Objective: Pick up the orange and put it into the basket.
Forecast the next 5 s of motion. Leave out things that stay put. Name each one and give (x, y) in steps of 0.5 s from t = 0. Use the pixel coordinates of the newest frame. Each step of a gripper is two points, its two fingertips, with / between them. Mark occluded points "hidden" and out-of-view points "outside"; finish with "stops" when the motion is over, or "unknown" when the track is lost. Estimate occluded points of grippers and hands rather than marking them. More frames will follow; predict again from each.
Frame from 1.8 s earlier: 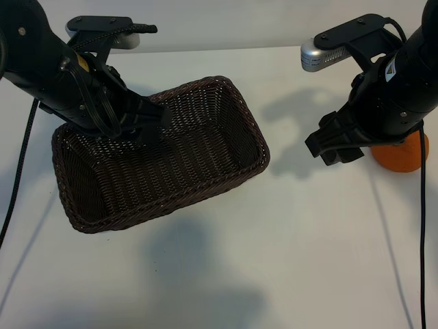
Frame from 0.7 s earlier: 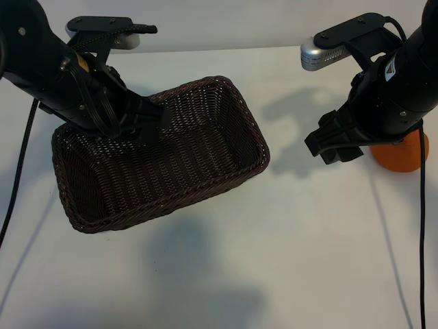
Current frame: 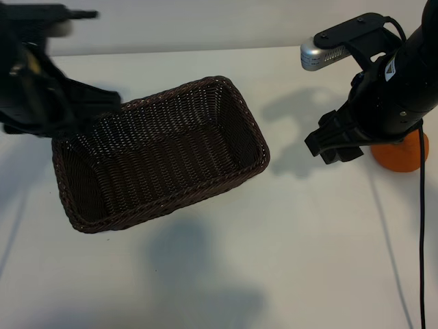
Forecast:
dark brown wicker basket: (161, 155) (161, 155) (161, 155) (161, 155) (161, 155) (163, 154) (164, 153) (166, 152) (164, 155) (165, 147) (174, 122)
robot's left gripper: (59, 128)/(95, 129) outside/(39, 143) (15, 183)/(51, 170) (31, 174)/(63, 157) (50, 188)/(81, 174) (66, 191)/(95, 178) (75, 189)/(102, 177) (82, 185)/(97, 178) (81, 165)/(97, 157) (73, 144)/(87, 136) (85, 122)/(97, 114)

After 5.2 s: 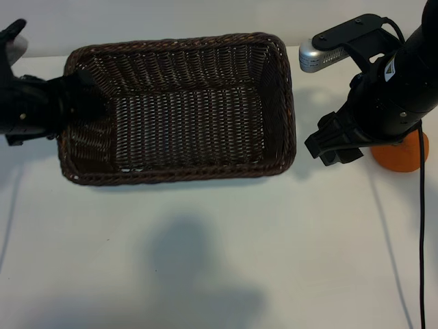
dark brown wicker basket: (178, 110) (215, 113) (218, 123) (221, 132) (224, 138) stops
robot's left gripper: (93, 115)/(105, 106) (140, 111)/(152, 104) (147, 132)/(159, 125) (149, 134)/(160, 127) (143, 137)/(169, 120) (116, 130)/(147, 118) (82, 109)/(115, 104) outside/(19, 89) outside outside outside

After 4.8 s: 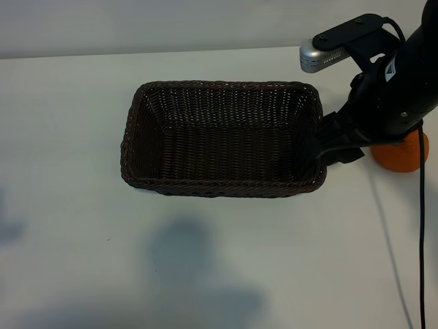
robot's right gripper: (327, 158)/(362, 142) (328, 159)/(362, 143) (329, 159)/(363, 143) (332, 162)/(366, 146) (341, 156)/(377, 140) (358, 126)/(397, 112) (410, 90)/outside (390, 116)/(426, 113) (396, 135)/(430, 133) (389, 137)/(421, 138) (399, 141)/(404, 141)

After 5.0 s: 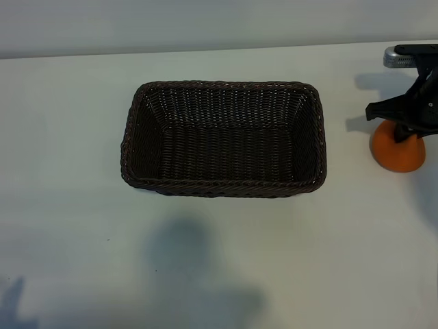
orange: (398, 145) (422, 105) (418, 86) (359, 94) (288, 122) (266, 142) (256, 149) (245, 157) (242, 159) stops
robot's right gripper: (399, 141)/(404, 141) (424, 100)/(430, 100) outside (368, 84)/(373, 83) (272, 118)/(277, 116) (259, 132)/(263, 130) (237, 142)/(240, 140) (239, 150)/(242, 148) (226, 157)/(252, 140) (219, 120)/(251, 102) (329, 67)/(362, 55)

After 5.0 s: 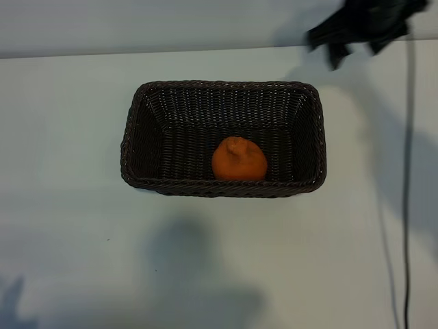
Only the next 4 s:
robot's right gripper: (341, 63)/(375, 52) outside outside outside outside outside outside outside outside

